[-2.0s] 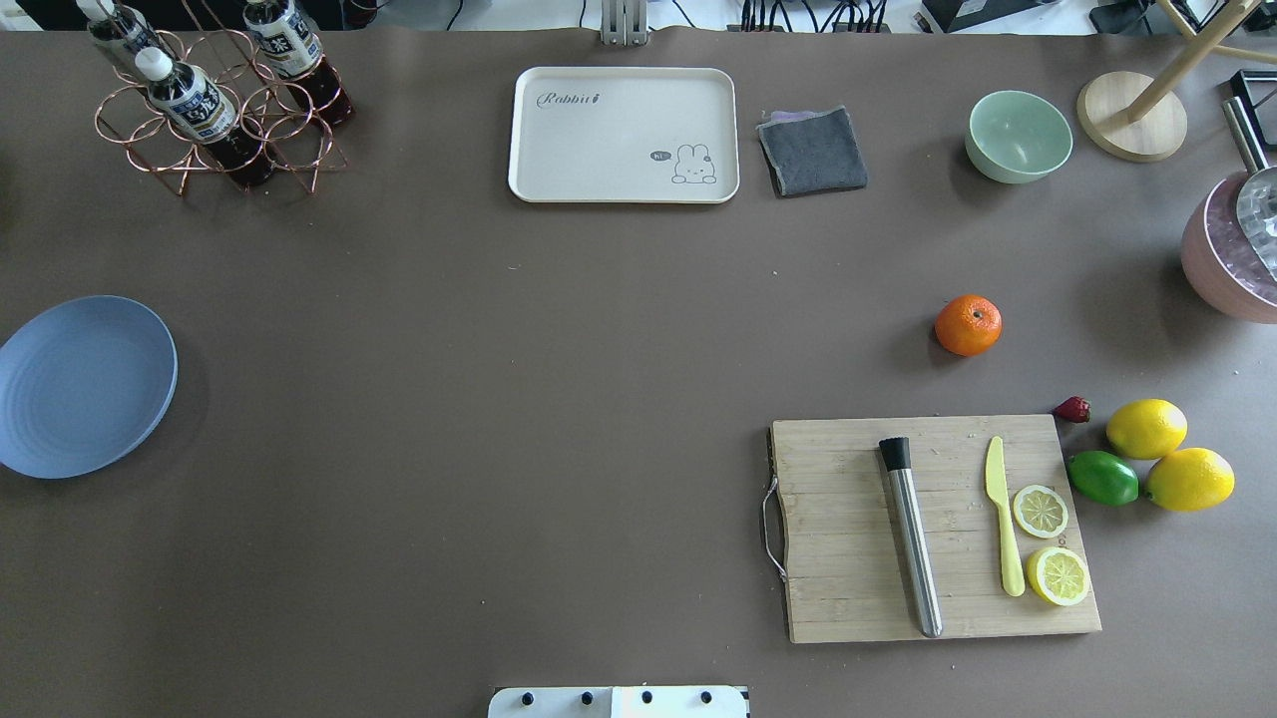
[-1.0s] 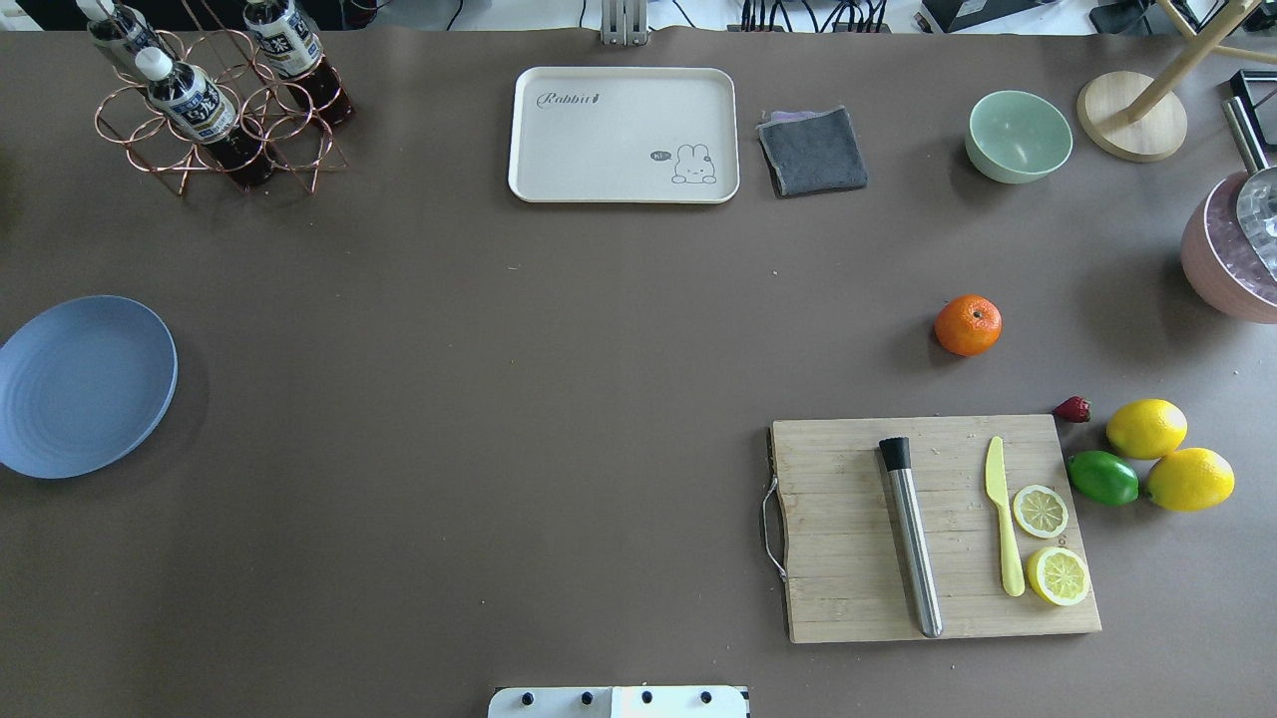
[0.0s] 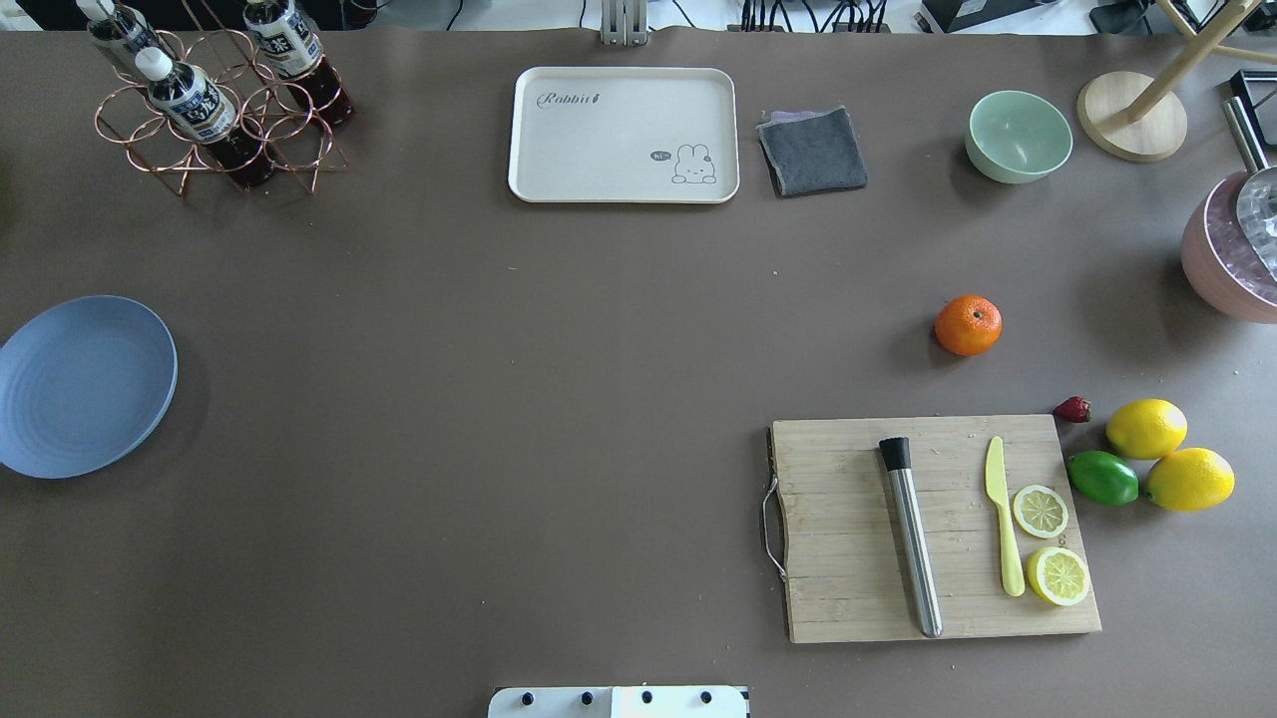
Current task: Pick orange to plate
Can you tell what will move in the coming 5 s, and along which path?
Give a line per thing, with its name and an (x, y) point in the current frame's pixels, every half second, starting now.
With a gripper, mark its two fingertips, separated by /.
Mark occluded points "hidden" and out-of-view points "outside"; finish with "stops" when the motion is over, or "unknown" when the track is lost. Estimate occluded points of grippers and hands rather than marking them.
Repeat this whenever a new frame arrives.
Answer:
blue plate: (80, 387) (80, 387) (80, 387) (80, 387) (80, 387) (78, 387) (78, 385) (157, 361) (295, 304) (451, 314) (533, 354)
robot's left gripper: outside outside outside outside outside outside/(25, 384) (4, 386)/(27, 387) (65, 360)/(71, 360) (209, 320)/(212, 318) (364, 332)/(367, 330) (471, 396)/(474, 395)
robot's right gripper: outside outside outside outside outside outside outside outside (1186, 299)/(1251, 286) (1054, 309)/(1122, 296) (979, 308)/(1045, 294)

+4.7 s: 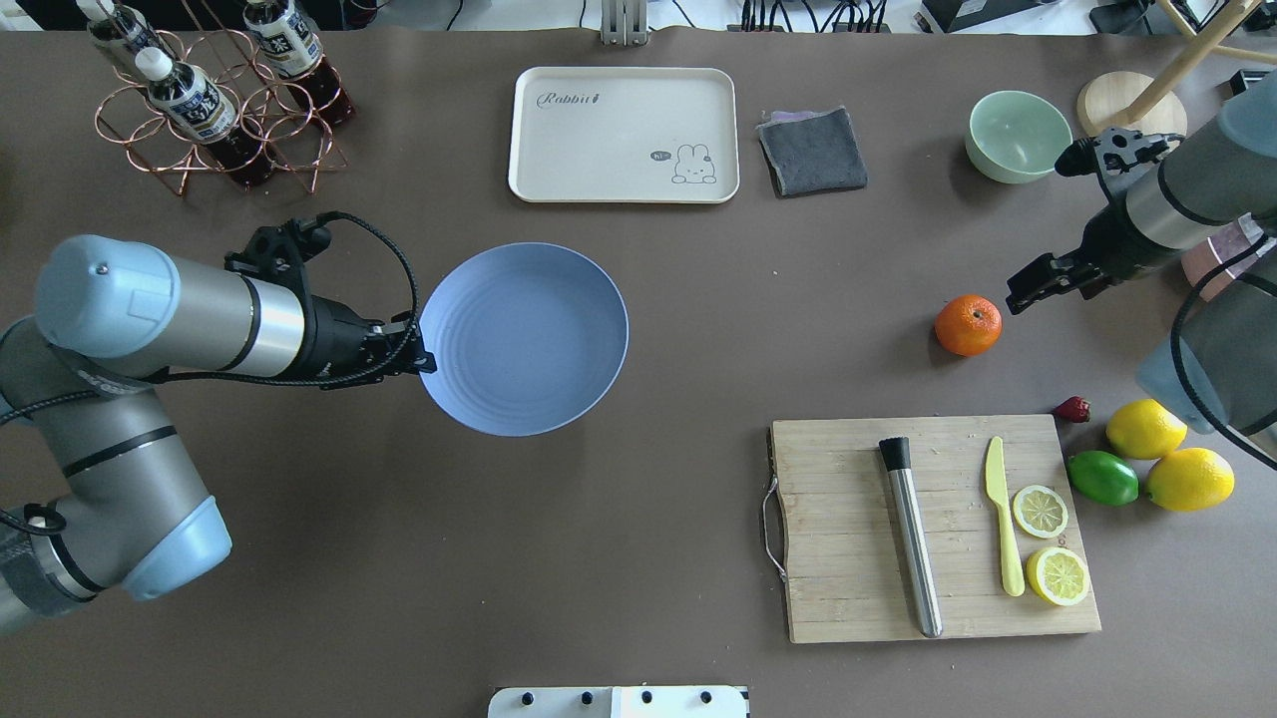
blue plate: (523, 339) (543, 370) (563, 400) (582, 428) (594, 436) (606, 443) stops
orange: (968, 325) (968, 325) (969, 325) (970, 325) (969, 324) (968, 323) (922, 310) (768, 351) (685, 395) (624, 429) (618, 438)
robot's left gripper: (425, 363)/(428, 362) (483, 408)/(486, 407) (490, 431)/(493, 430) (491, 446)/(494, 445) (514, 456)/(517, 455) (510, 465)/(531, 458) (422, 393)/(486, 366) (255, 339)/(322, 325) (156, 327)/(224, 323) (123, 327)/(192, 326) (117, 325)/(186, 323)
robot's right gripper: (1013, 308)/(1080, 293) (956, 312)/(1023, 298) (943, 320)/(1007, 307) (934, 328)/(998, 317) (933, 331)/(997, 320) (936, 333)/(989, 324) (885, 308)/(938, 301) (730, 343)/(793, 345) (618, 418)/(683, 419) (591, 432)/(653, 434) (585, 441)/(646, 442)

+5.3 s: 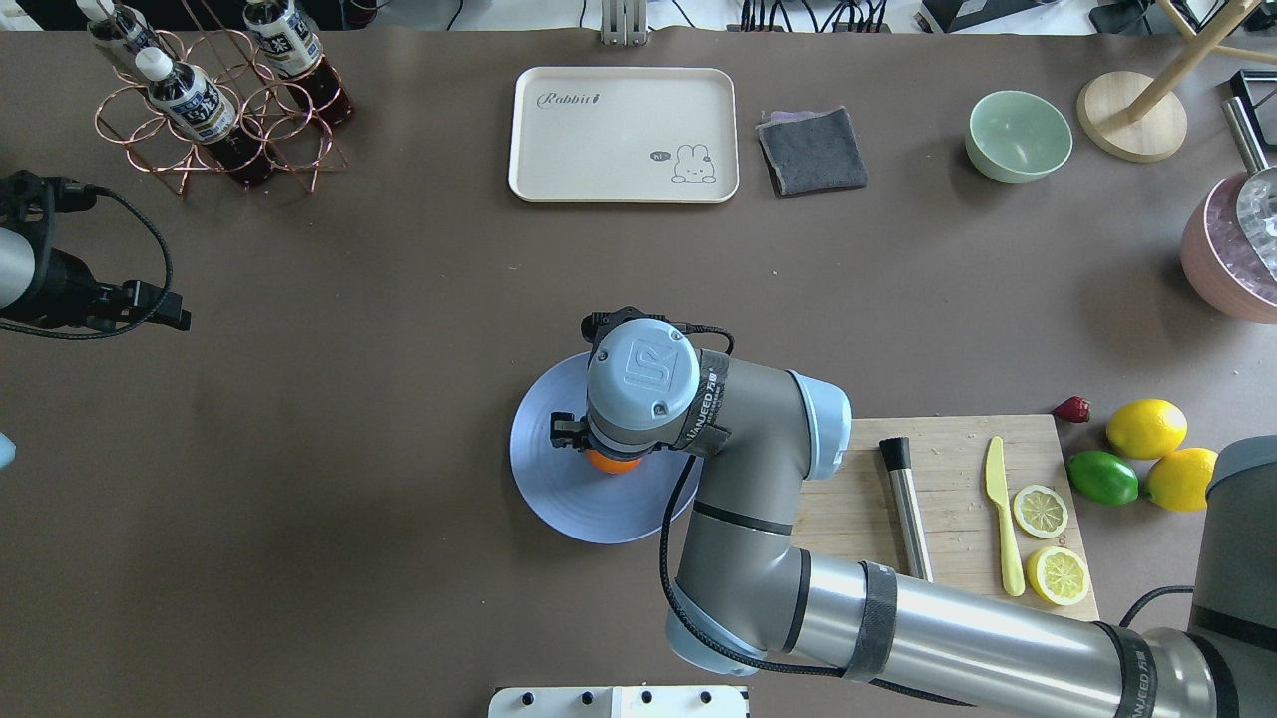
robot's left gripper: (116, 324)/(186, 323) (117, 324)/(186, 322) (104, 326)/(174, 320) outside/(45, 292) outside outside outside outside outside outside outside
robot's right gripper: (581, 445)/(642, 446) (569, 451)/(643, 453) (618, 417)/(695, 420) (857, 343)/(931, 335) (1158, 319)/(1224, 300) outside outside outside outside stops

